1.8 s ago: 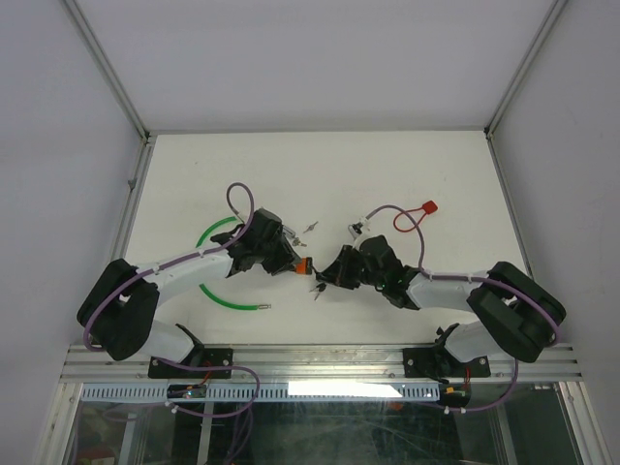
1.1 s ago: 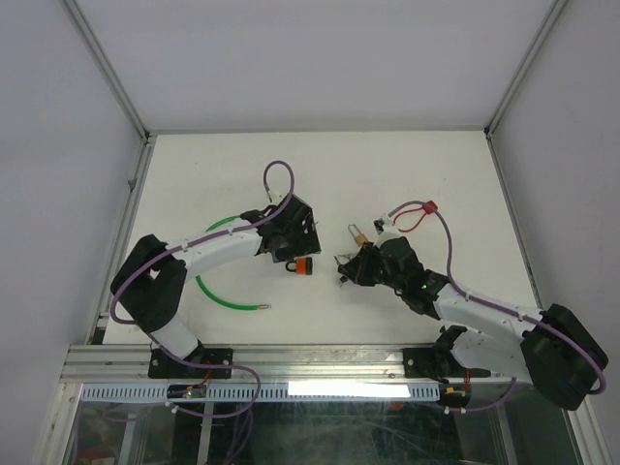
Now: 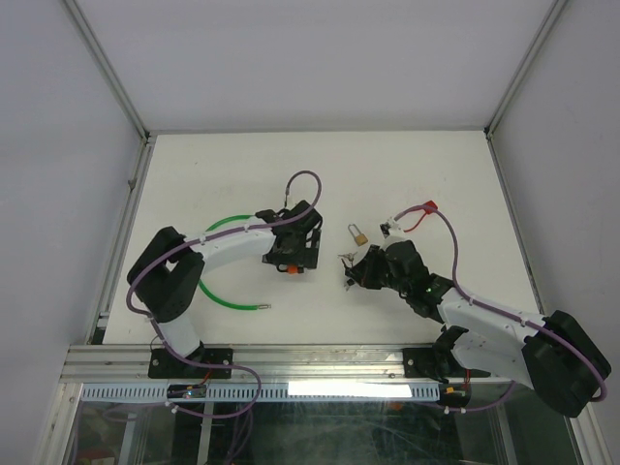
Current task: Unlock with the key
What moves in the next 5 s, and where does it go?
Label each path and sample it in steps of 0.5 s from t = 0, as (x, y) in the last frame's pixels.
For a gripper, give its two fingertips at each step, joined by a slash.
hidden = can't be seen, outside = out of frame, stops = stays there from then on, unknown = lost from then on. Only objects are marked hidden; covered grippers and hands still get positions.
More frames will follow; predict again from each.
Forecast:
robot's left gripper: (278, 263)/(309, 267) (285, 247)/(317, 246) (294, 253)/(322, 254) (307, 262)/(332, 267) (303, 259)/(330, 261) (285, 265)/(313, 253) (281, 269)/(305, 256) (283, 270)/(300, 262) stops

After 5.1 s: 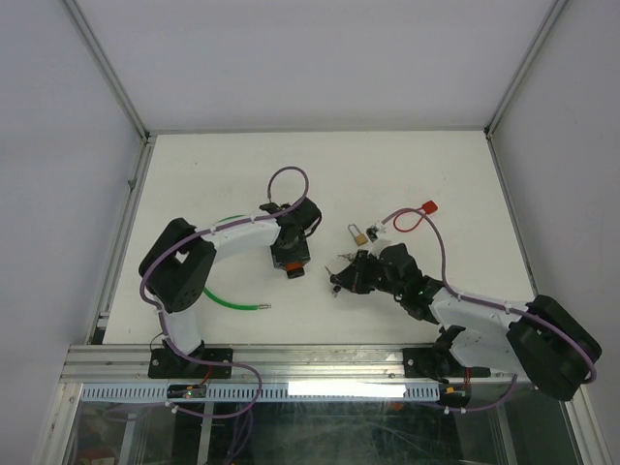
orange padlock: (294, 266) (295, 255) (297, 253) (297, 253) (297, 254) (298, 254) (298, 255) (299, 255) (299, 255) (300, 247) (301, 234)
black-headed keys: (334, 283) (320, 289) (311, 284) (310, 281) (310, 280) (311, 278) (311, 277) (311, 275) (310, 273) (312, 267) (313, 259)
robot's left gripper: (287, 267)/(300, 264) (289, 255)/(303, 250) (291, 253)/(304, 249) (292, 254)/(306, 249) (292, 255)/(306, 250) (293, 255)/(306, 250) (293, 256)/(306, 250) (294, 257)/(307, 250) (295, 259)/(307, 251) (297, 253)/(308, 245) (299, 239)/(309, 233)
robot's right gripper: (332, 279)/(332, 279) (317, 286)/(317, 286) (308, 280)/(308, 280) (307, 277)/(307, 277) (308, 276)/(308, 276) (309, 273)/(309, 273) (309, 273)/(309, 273) (309, 271)/(309, 271) (309, 268)/(309, 268) (309, 260)/(309, 260) (310, 250)/(310, 250)

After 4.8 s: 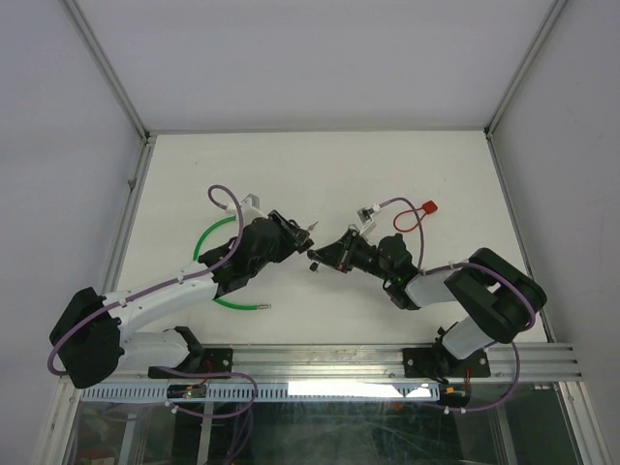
orange padlock: (300, 235) (301, 233) (307, 240) (314, 248) (320, 255) (318, 255) (301, 261) (288, 262) (279, 262) (268, 261) (252, 256)
black-headed keys: (313, 260) (314, 259) (314, 266) (315, 273) (316, 278) (313, 277) (297, 284) (289, 285) (286, 283) (280, 280) (263, 271)
robot's left gripper: (298, 242)/(308, 235) (298, 237)/(308, 232) (292, 247)/(305, 246) (306, 249)/(318, 254) (318, 252)/(328, 258) (315, 251)/(326, 255) (296, 256)/(308, 258) (280, 266)/(293, 265) (274, 265)/(286, 262) (262, 263)/(274, 259) (239, 258)/(255, 252)
robot's right gripper: (310, 252)/(310, 252) (311, 250)/(311, 250) (325, 243)/(335, 241) (318, 237)/(330, 232) (312, 239)/(323, 233) (319, 238)/(323, 234) (319, 240)/(324, 237) (324, 242)/(332, 241) (330, 245)/(339, 244) (335, 247)/(345, 246) (340, 251)/(353, 250)

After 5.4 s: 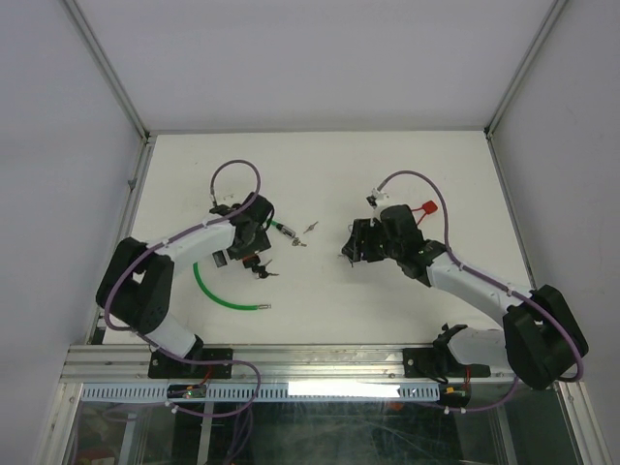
brass padlock: (357, 234) hidden hidden hidden hidden hidden hidden (320, 273) stops
robot's left gripper: (225, 262)/(256, 251) (244, 249)/(272, 236) (254, 241)/(281, 234) stops
robot's right gripper: (343, 250)/(358, 248) (348, 237)/(365, 235) (353, 238)/(366, 235) (355, 242)/(366, 240) (354, 243)/(361, 242) (328, 258)/(335, 255) (315, 280)/(327, 275) (319, 268)/(335, 261) (348, 252)/(362, 249) (345, 256)/(357, 253) (347, 254)/(348, 254)

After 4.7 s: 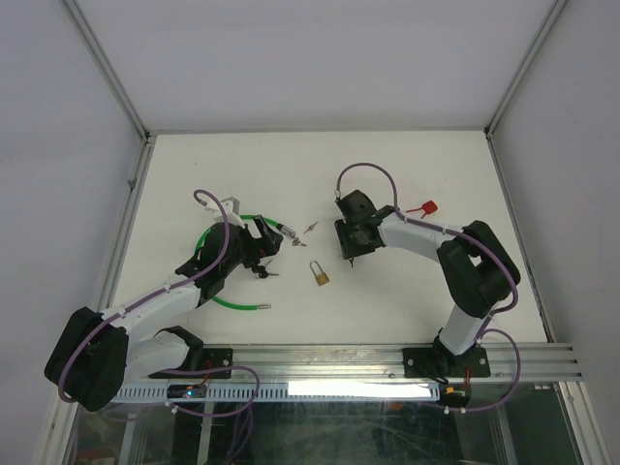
small silver keys: (349, 258) (341, 257) (335, 262) stops
small silver keys: (311, 228) (311, 228) (311, 228) hidden hidden hidden (312, 225) hidden (338, 244) (345, 242) (345, 242)
robot's right gripper: (346, 256)/(355, 254) (347, 255)/(347, 255) (347, 258)/(351, 257) (323, 243)/(336, 240) (309, 228)/(319, 226) (309, 226)/(318, 224) (301, 210)/(309, 209) (307, 223)/(313, 221) (332, 238)/(338, 235) (338, 241)/(346, 239) (343, 239)/(346, 238)

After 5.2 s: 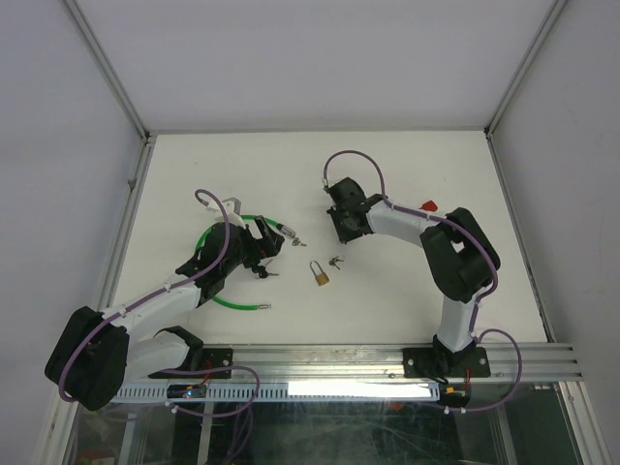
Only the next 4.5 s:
small silver keys: (345, 242) (345, 242) (345, 241) (345, 239) (340, 233) (331, 233) (349, 266) (351, 270) stops
robot's left gripper: (255, 244)/(282, 237) (255, 244)/(282, 237) (255, 244)/(282, 237) (258, 244)/(285, 238) (270, 240)/(293, 234) (282, 235)/(302, 231) (283, 239)/(303, 235) (279, 241)/(301, 238) stops
robot's right gripper: (345, 238)/(345, 238) (348, 237)/(350, 236) (342, 236)/(348, 234) (343, 236)/(344, 235) (340, 229)/(340, 229) (332, 228)/(332, 228) (351, 261)/(351, 261) (355, 269)/(361, 271) (352, 261)/(360, 259) (350, 265)/(354, 264)

